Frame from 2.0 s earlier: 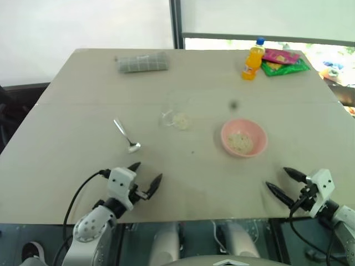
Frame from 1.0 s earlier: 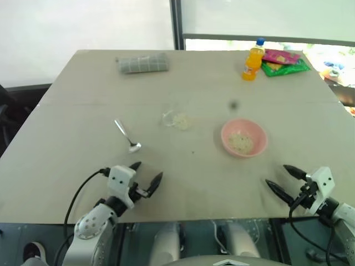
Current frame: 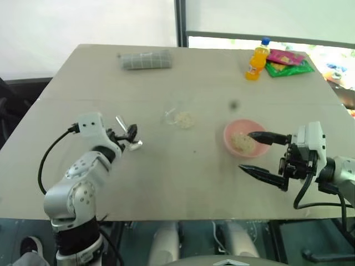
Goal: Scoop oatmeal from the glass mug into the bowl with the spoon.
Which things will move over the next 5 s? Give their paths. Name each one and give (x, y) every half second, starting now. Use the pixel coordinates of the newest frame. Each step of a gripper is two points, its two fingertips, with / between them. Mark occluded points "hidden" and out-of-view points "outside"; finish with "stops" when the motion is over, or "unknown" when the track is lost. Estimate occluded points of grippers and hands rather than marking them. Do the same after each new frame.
metal spoon: (128, 137) (128, 137) (121, 136) (107, 136) (133, 72) (203, 107) (210, 122) (216, 120) (230, 115) (251, 97) (252, 97)
left gripper: (110, 130)/(135, 125) (114, 132)/(134, 130) (117, 136)/(123, 135) (106, 136)/(109, 135) (130, 75)/(135, 75) (198, 108)/(201, 111) (206, 124)/(209, 126) (193, 119)/(200, 125) (159, 108)/(179, 120) (150, 111)/(168, 119) (147, 104)/(165, 110)
right gripper: (239, 165)/(248, 134) (238, 162)/(248, 132) (236, 159)/(246, 130) (235, 155)/(247, 127) (231, 142)/(243, 116) (206, 120)/(219, 106) (216, 103)/(220, 100) (222, 101)/(223, 99) (240, 96)/(241, 94) (263, 78)/(265, 76) (263, 79)/(265, 77)

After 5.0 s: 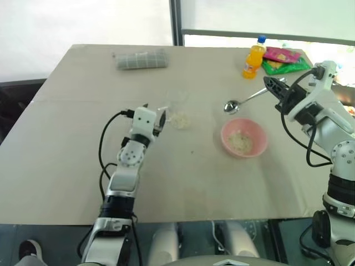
metal spoon: (252, 97) (251, 98) (216, 79) (211, 103) (216, 106) (227, 100) (238, 99) (248, 98) (253, 98) (261, 96) (272, 106)
clear glass mug: (176, 109) (174, 107) (190, 109) (199, 112) (204, 114) (209, 116) (211, 117) (214, 117) (213, 116) stops
left gripper: (147, 104)/(165, 110) (153, 99)/(156, 99) (174, 96)/(176, 98) (186, 98)/(188, 100) (191, 99)/(193, 101) (195, 99)/(198, 101) (200, 99)/(202, 101) (205, 99)/(207, 101) (202, 99)/(204, 101) (199, 100)/(201, 102) (196, 101)/(199, 103)
right gripper: (263, 79)/(265, 77) (262, 79)/(263, 78) (225, 54)/(227, 52) (210, 85)/(213, 82) (215, 89)/(217, 86) (231, 81)/(232, 80) (247, 81)/(248, 79) (263, 80)/(265, 79) (271, 83)/(272, 81) (281, 83)/(282, 81) (293, 91)/(294, 89)

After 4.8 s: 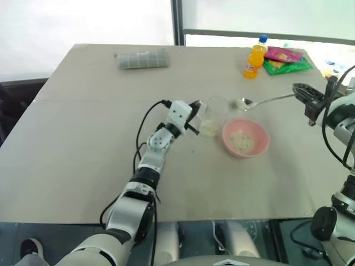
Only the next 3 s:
metal spoon: (271, 99) (273, 116) (267, 107) (261, 98) (236, 91) (214, 109) (208, 115)
clear glass mug: (212, 116) (209, 116) (208, 116) (207, 115) (206, 116) (203, 117) (201, 117)
left gripper: (199, 100)/(201, 103) (193, 102)/(195, 104) (192, 103)/(194, 105) (190, 103)/(193, 106) (189, 105)/(192, 107) (185, 105)/(190, 108) (176, 109)/(185, 115)
right gripper: (293, 86)/(294, 84) (292, 99)/(293, 97) (280, 86)/(282, 85) (269, 74)/(270, 72) (244, 67)/(246, 65) (229, 63)/(234, 62) (236, 58)/(251, 57)

